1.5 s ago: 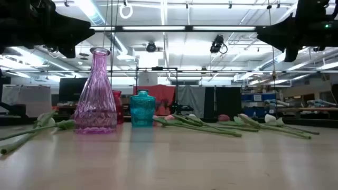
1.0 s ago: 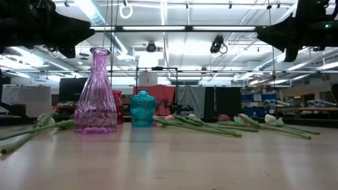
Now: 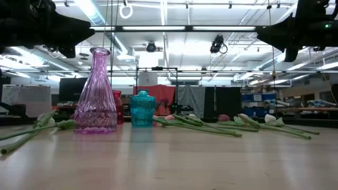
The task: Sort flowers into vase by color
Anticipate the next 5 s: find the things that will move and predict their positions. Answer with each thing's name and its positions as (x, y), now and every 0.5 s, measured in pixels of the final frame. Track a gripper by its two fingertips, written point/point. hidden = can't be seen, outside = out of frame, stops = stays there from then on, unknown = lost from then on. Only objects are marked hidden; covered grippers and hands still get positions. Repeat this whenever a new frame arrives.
light pink tulip: (270, 127) (270, 127) (270, 127) (270, 127) (270, 127) (270, 127) (264, 118) (253, 103) (225, 77) (171, 34) (148, 27)
white tulip: (287, 126) (287, 126) (287, 126) (287, 126) (287, 126) (287, 126) (289, 126) (293, 126) stops
robot's left gripper: (93, 31)/(89, 24) (93, 23)/(88, 15) outside (98, 18)/(97, 10) (99, 17)/(99, 11) (104, 26)/(104, 21) (104, 22)/(104, 18) (102, 26)/(102, 22) (93, 18)/(89, 13) (89, 24)/(86, 20) (89, 25)/(87, 21)
robot's right gripper: (256, 33)/(257, 38) (260, 21)/(260, 27) (253, 13)/(252, 20) (253, 78)/(256, 81) (264, 119)/(274, 120) (254, 123)/(264, 122) (262, 129)/(266, 128) (259, 114)/(259, 114) (195, 56)/(195, 57) (160, 26)/(161, 26) (148, 29)/(148, 29)

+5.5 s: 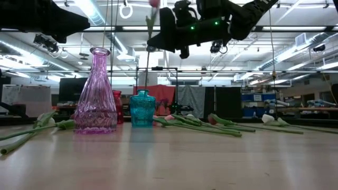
light pink tulip: (149, 42) (155, 62) stops
white tulip: (295, 126) (295, 126) (295, 126) (295, 126) (295, 126) (295, 126) (295, 126) (279, 119) (244, 95) hidden hidden
robot's right gripper: (148, 44)/(149, 45) (148, 60)/(155, 65) (168, 46)/(175, 51) (213, 75)/(220, 76) (273, 114)/(282, 111) (285, 119)/(293, 116) (290, 127)/(296, 126) (276, 124)/(277, 124) (234, 81)/(234, 81) outside outside

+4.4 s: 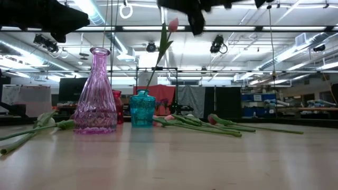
dark pink tulip: (249, 126) (249, 126) (249, 126) (249, 126) (249, 126) (249, 126) (250, 125) (250, 125) (202, 100) (147, 61) (128, 54)
white tulip: (217, 125) (217, 125) (217, 125) (217, 125) (217, 125) (216, 125) (215, 125) (214, 125) (201, 123) (198, 123) (198, 123)
robot's right gripper: (158, 3)/(158, 3) outside outside (111, 15)/(115, 23) (191, 70)/(196, 73) (227, 117)/(232, 115) (236, 123)/(240, 123) (238, 129)/(240, 129) (197, 105)/(197, 105) (144, 57)/(144, 57) (126, 47)/(126, 47)

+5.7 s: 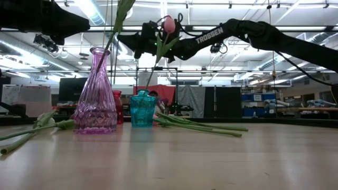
dark pink tulip: (117, 40) (118, 49) (118, 62) (125, 75) stops
white tulip: (198, 123) (198, 123) (198, 123) (198, 123) (198, 123) (198, 123) (198, 123) (198, 123) (198, 123) (199, 115) (201, 104)
robot's right gripper: (120, 35)/(120, 35) (118, 45)/(118, 45) (118, 57)/(117, 60) (134, 80)/(135, 83) (155, 91)/(157, 92) (166, 77)/(167, 77) (186, 72)/(187, 72) (190, 98)/(193, 98) (187, 117)/(193, 117) (194, 124)/(196, 123) (198, 104)/(198, 104)

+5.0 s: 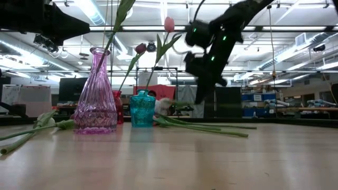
white tulip: (201, 104) (228, 48) (228, 0) hidden (111, 0) (97, 0) (95, 2) (96, 22) (95, 33) stops
robot's right gripper: (198, 104)/(198, 104) (228, 51)/(228, 51) outside outside outside outside outside (99, 13)/(103, 15) (140, 11)/(143, 24) (196, 97)/(199, 99) (191, 104)/(195, 105)

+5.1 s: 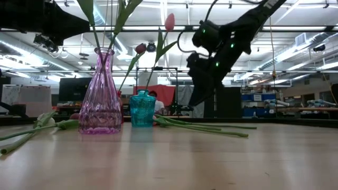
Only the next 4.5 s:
dark pink tulip: (198, 123) (198, 123) (202, 107) (208, 55) (201, 8) (188, 0) (178, 0) (170, 0) (168, 0) (154, 0)
robot's left gripper: (89, 28)/(88, 24) (89, 28)/(88, 24) (89, 29)/(88, 25) (89, 30)/(88, 26) (89, 30)/(88, 26) (89, 30)/(89, 26) (94, 3)/outside (108, 5)/(110, 2) outside outside
robot's right gripper: (191, 106)/(194, 106) (190, 127)/(193, 127) (202, 123)/(203, 122) (203, 57)/(203, 57) (194, 2)/(194, 3) outside outside outside outside outside

